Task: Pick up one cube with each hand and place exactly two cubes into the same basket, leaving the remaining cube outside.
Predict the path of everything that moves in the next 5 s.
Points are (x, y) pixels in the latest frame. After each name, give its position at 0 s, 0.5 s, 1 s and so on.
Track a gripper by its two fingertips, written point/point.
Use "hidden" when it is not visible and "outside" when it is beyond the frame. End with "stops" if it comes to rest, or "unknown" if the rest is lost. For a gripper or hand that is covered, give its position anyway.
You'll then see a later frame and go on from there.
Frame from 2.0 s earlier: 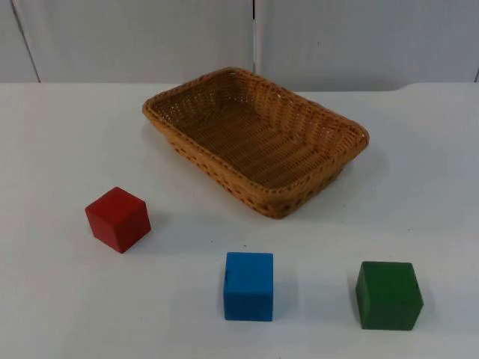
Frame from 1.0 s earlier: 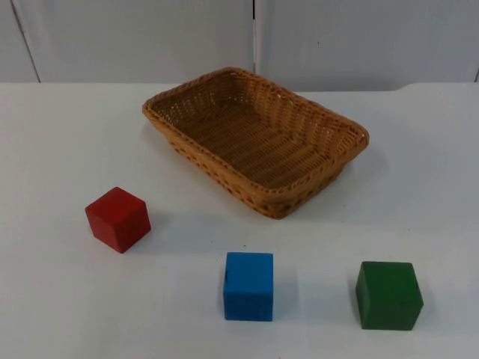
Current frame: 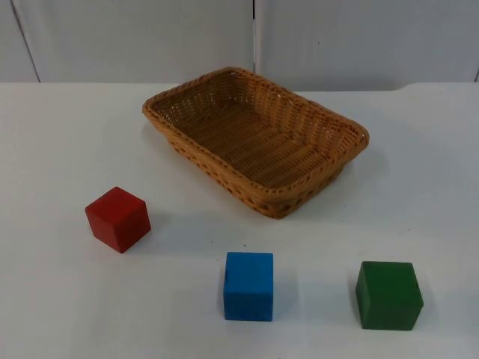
robot's left gripper: outside outside outside outside outside/(52, 131) (30, 119)/(98, 122) (53, 135)/(113, 141) (73, 160)/(129, 166) (81, 190)/(133, 198) (82, 207)/(132, 218) (83, 216)/(132, 228)
robot's right gripper: outside outside outside outside (414, 227)/outside (363, 204)/(441, 197) (368, 217)/(449, 211) (376, 288)/(456, 279) (353, 279)/(427, 275) (345, 284)/(417, 280) (345, 287)/(415, 283)

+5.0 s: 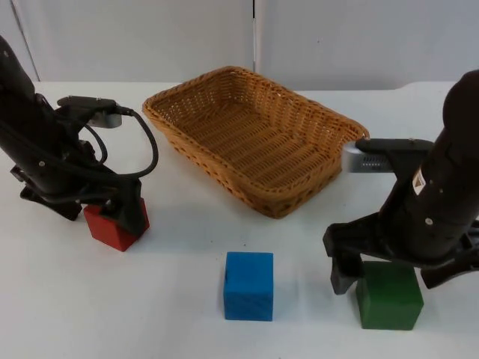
red cube: (116, 218) (97, 161) (79, 104) (63, 70) (63, 68) (65, 54) (83, 22) (132, 33) (171, 70) (210, 106) (210, 113)
green cube: (389, 295) (397, 245) (406, 195) (424, 161) (431, 163) (418, 157) (374, 153) (361, 140) (339, 138) (316, 137) (312, 142)
robot's left gripper: (83, 216)/(132, 228) (94, 224)/(121, 230) (73, 121)/(105, 126) (55, 83)/(89, 88) (55, 82)/(89, 87) (54, 69)/(89, 75) (75, 38)/(109, 40) (132, 36)/(160, 35) (184, 73)/(209, 71) (205, 113)/(229, 113) (207, 121)/(230, 120)
robot's right gripper: (345, 287)/(415, 283) (362, 288)/(402, 286) (372, 199)/(413, 198) (395, 141)/(438, 140) (399, 148)/(442, 145) (395, 142)/(437, 136) (338, 146)/(374, 136) (340, 127)/(372, 118) (302, 123)/(331, 115) (293, 132)/(320, 125) (290, 138)/(317, 131)

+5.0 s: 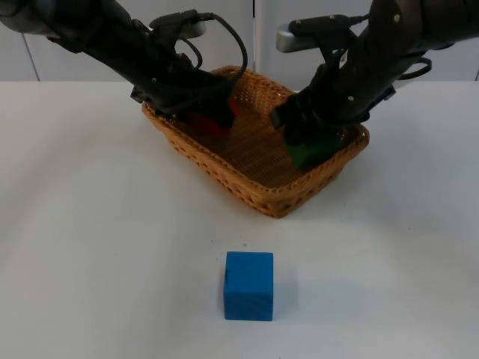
red cube: (210, 113) (231, 135) (243, 138) stops
green cube: (312, 142) (299, 150) stops
robot's left gripper: (207, 121)/(230, 120) (203, 122)/(237, 121) (184, 48)/(224, 43) outside outside outside outside outside outside outside outside
robot's right gripper: (290, 138)/(317, 131) (286, 134)/(319, 125) (302, 18)/(341, 10) outside outside outside outside outside outside outside outside

